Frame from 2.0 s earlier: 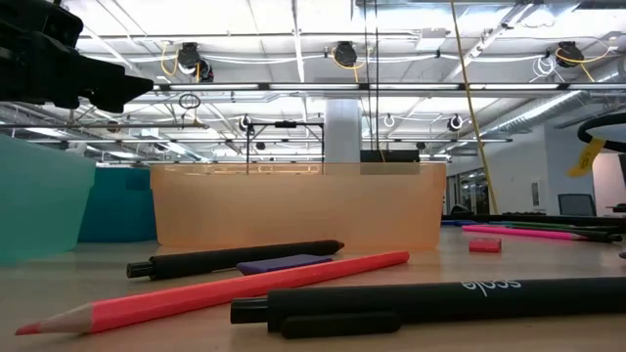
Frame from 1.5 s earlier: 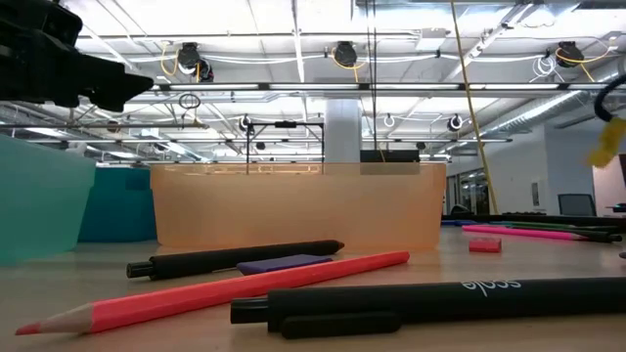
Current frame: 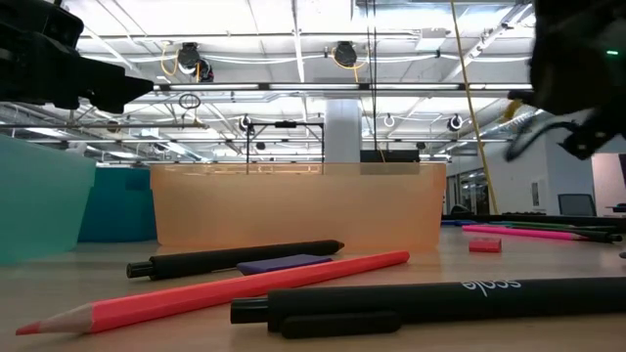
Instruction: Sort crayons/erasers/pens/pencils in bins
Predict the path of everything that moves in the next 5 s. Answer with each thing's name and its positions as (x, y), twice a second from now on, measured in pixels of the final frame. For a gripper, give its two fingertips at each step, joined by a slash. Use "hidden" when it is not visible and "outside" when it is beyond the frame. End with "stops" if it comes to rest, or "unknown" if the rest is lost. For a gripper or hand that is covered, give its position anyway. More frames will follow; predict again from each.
pink pencil: (523, 232) (523, 232) (523, 232) (523, 232) (523, 232) (523, 232) (511, 232) (505, 232) (501, 232) stops
black pen: (572, 234) (572, 234) (572, 234) (572, 234) (572, 234) (572, 234) (555, 233) (544, 233) (537, 233) stops
robot's right gripper: outside outside outside outside outside outside outside outside outside outside (559, 192)/(559, 192)

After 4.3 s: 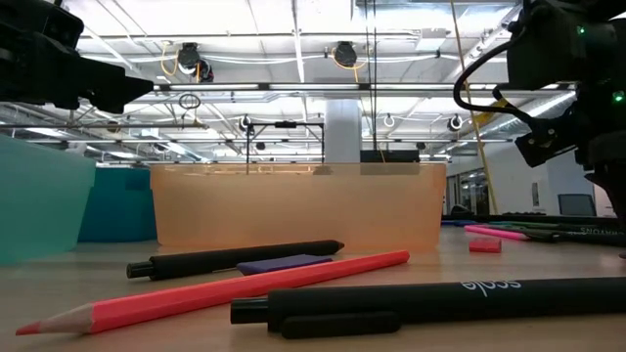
robot's left gripper: (153, 87)/(125, 76) (153, 87)/(125, 76) (153, 87)/(125, 76) (153, 87)/(125, 76) (153, 87)/(125, 76) (153, 87)/(125, 76) (153, 87)/(125, 76) (153, 87)/(125, 76) (156, 87)/(131, 77) (157, 41)/(145, 13) (156, 99)/(167, 83)
robot's right gripper: outside (616, 230)/(616, 230) (429, 101)/(430, 103) (294, 116)/(295, 117) (295, 186)/(296, 186) (298, 146)/(299, 145) (332, 140)/(335, 139) (314, 128)/(317, 135) (295, 164)/(304, 173) (386, 158)/(394, 164) (461, 206)/(485, 207)

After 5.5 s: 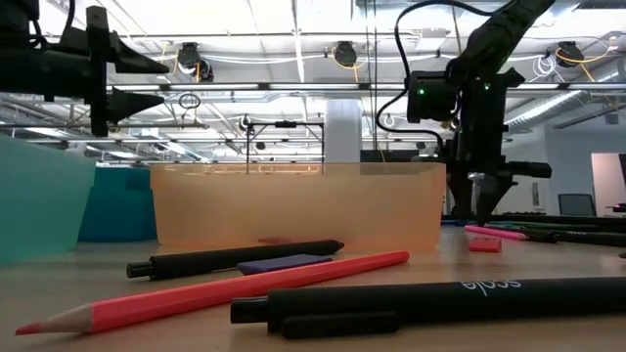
pink pencil: (499, 232) (506, 232) (487, 232) (464, 232) (457, 233) (456, 233) (449, 234) (430, 231) (409, 165) (401, 96) (405, 53)
robot's left gripper: (167, 99)/(171, 71) (168, 109)/(173, 79) (183, 109)/(192, 83) (238, 91)/(250, 65) (248, 68)/(257, 41) (242, 76)/(252, 52) (249, 60)/(259, 37) (249, 60)/(259, 38) (257, 73)/(267, 53) (306, 74)/(314, 51) (347, 20)/outside
robot's right gripper: (467, 223)/(480, 223) (475, 231)/(477, 232) (456, 222)/(457, 223) (412, 138)/(412, 138) (415, 128)/(417, 132) (452, 177)/(451, 179) (434, 244)/(435, 242) (445, 253)/(445, 252) (412, 178)/(413, 178) (401, 64)/(402, 64) (400, 2)/(400, 4)

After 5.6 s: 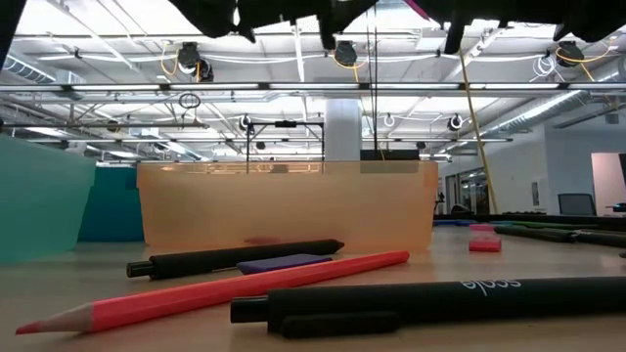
pink pencil: (409, 2) (403, 76) hidden hidden hidden hidden hidden hidden hidden (585, 167) (470, 223)
robot's left gripper: outside outside outside (335, 25)/(336, 23) (308, 51)/(317, 45) (298, 66)/(306, 62) (300, 63)/(308, 58) (296, 60)/(305, 58) (256, 3)/outside (272, 32)/(277, 13) (304, 50)/(311, 28)
robot's right gripper: outside outside (397, 5)/(398, 15) (480, 91)/(483, 102) outside outside outside outside outside (619, 144)/(620, 144) (476, 89)/(476, 89)

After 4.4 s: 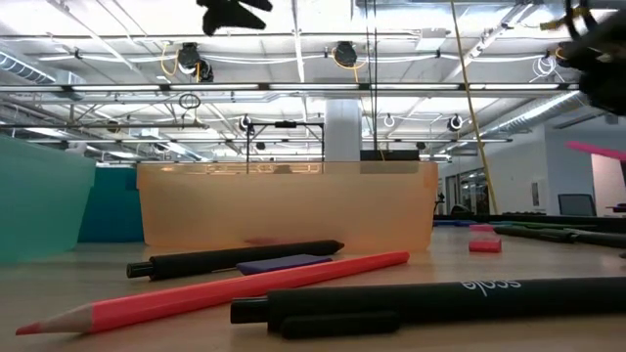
pink pencil: (614, 154) (469, 220) (471, 235) (481, 233) (481, 233) (471, 235) (462, 236) (456, 232) (435, 142) (422, 49) (417, 2)
black pen: (536, 234) (536, 234) (536, 234) (536, 234) (536, 234) (536, 234) (536, 234) (542, 234) (551, 234) stops
robot's left gripper: (266, 26)/(272, 9) (301, 46)/(307, 23) (305, 52)/(311, 30) (285, 55)/(290, 32) (283, 56)/(289, 33) (282, 57)/(288, 33) (276, 66)/(283, 45) (263, 54)/(270, 32) (271, 44)/(278, 23) outside outside
robot's right gripper: outside (481, 87)/(481, 88) (480, 144)/(480, 150) (466, 215)/(475, 215) (434, 217)/(442, 216) (420, 210)/(423, 210) (441, 258)/(445, 255) (457, 245)/(458, 245) (412, 151)/(412, 151) (401, 15)/(401, 16) outside

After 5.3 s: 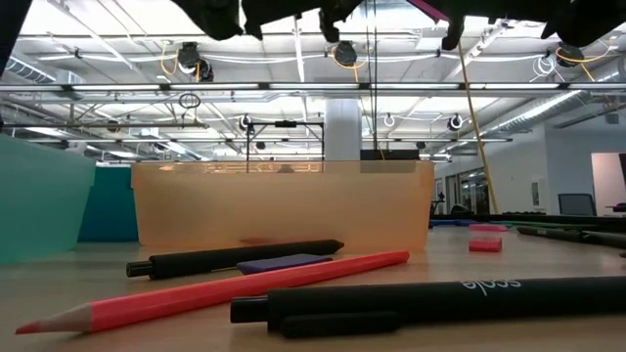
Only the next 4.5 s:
robot's left gripper: outside outside (356, 8)/(356, 6) (195, 128)/(195, 128) (180, 181)/(180, 181) (177, 190)/(176, 195) (185, 143)/(192, 143) (251, 85)/(261, 75) (255, 69)/(265, 57) (280, 64)/(289, 47)
robot's right gripper: outside outside outside outside/(354, 11) (317, 74)/(328, 86) (367, 174)/(370, 173) (392, 219)/(388, 218) (415, 242)/(413, 241) (440, 242)/(440, 242) (419, 160)/(419, 160)

